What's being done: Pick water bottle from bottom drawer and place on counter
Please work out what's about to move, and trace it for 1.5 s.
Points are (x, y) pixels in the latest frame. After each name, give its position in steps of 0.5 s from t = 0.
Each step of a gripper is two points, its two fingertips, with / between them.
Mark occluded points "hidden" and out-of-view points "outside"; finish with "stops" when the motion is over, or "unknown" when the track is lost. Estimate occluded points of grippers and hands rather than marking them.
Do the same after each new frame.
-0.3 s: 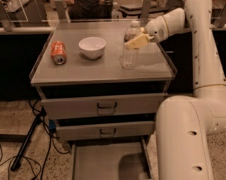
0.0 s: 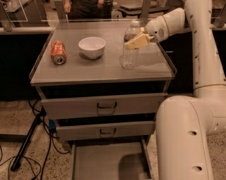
robot gripper: (125, 46)/(127, 37) (126, 47)/(127, 37) (128, 50)/(128, 35) (130, 53)/(129, 33)

